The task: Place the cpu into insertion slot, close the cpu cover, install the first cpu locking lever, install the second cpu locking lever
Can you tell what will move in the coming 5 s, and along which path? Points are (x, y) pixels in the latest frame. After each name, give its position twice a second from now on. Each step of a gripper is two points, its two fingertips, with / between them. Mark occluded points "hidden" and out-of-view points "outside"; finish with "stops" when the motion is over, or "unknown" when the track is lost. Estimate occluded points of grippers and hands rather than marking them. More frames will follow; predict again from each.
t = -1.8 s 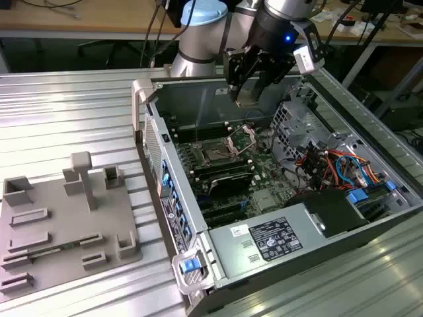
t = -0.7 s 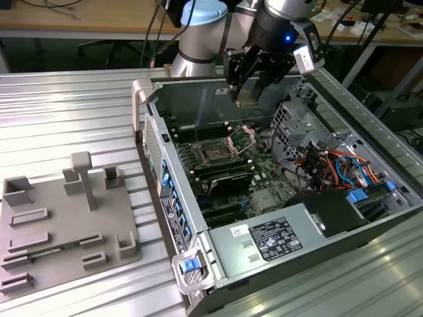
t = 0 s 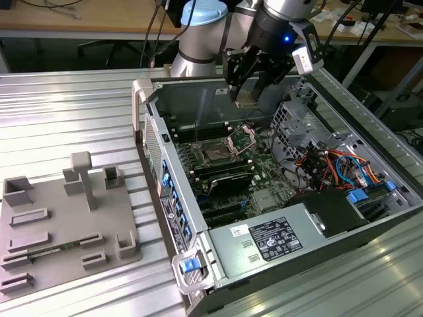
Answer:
square CPU chip: (246, 99) (245, 99) (245, 100) (245, 101) (243, 101) (239, 102) stops
gripper: (252, 98)/(233, 98) (253, 99)/(233, 99) (253, 100)/(233, 99) (253, 101)/(233, 99) (252, 102)/(231, 99) (247, 103)/(226, 100) (247, 104)/(226, 101) (247, 105)/(226, 101) stops

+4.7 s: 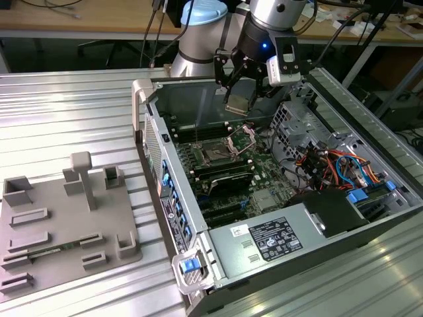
gripper: (248, 107)/(226, 102) (248, 107)/(226, 102) (248, 107)/(226, 102) (247, 108)/(226, 102) (248, 109)/(227, 102) (248, 110)/(227, 102) (247, 111)/(226, 103) (247, 113)/(227, 104) (246, 115)/(228, 105) stops

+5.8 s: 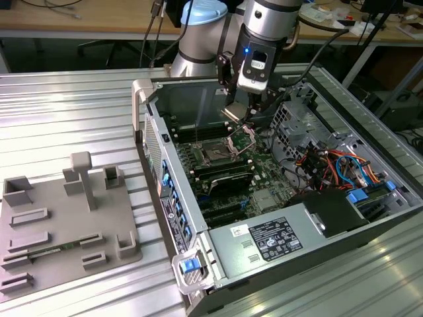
square CPU chip: (235, 112) (235, 112) (235, 113) (235, 114) (233, 117) (231, 119) (231, 122) (230, 125) stops
gripper: (246, 118)/(229, 106) (246, 118)/(229, 106) (246, 119)/(230, 106) (245, 121)/(231, 108) (243, 124)/(230, 111) (240, 127)/(227, 113) (239, 130)/(228, 116) (237, 133)/(228, 119) stops

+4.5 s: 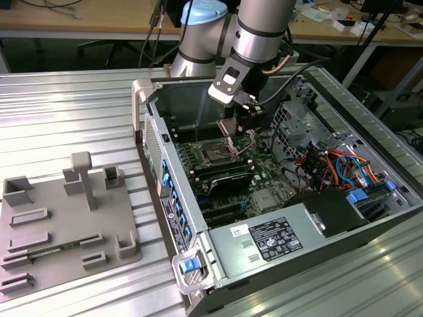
square CPU chip: (229, 126) (229, 127) (228, 128) (227, 130) (226, 131) (225, 131) (225, 131) (224, 131) (224, 131) (222, 132) (221, 134)
gripper: (237, 134)/(228, 120) (237, 135)/(228, 120) (236, 136)/(227, 122) (234, 139)/(227, 124) (233, 140)/(225, 126) (231, 140)/(224, 125) (231, 139)/(223, 125) stops

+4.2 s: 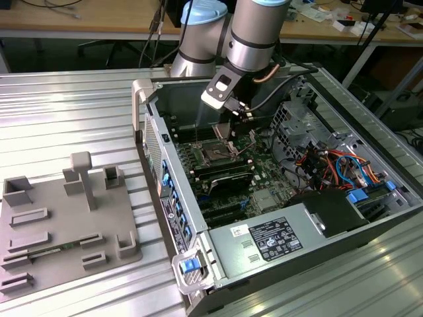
square CPU chip: (223, 131) (222, 133) (220, 135) (218, 137) (217, 139) (216, 141) (215, 144) (214, 146) (214, 147) stops
gripper: (231, 139)/(223, 125) (229, 140)/(222, 126) (227, 142)/(220, 128) (226, 144)/(218, 130) (224, 146)/(216, 132) (224, 149)/(216, 136) (223, 151)/(215, 138) (222, 153)/(215, 140) (222, 155)/(215, 142) stops

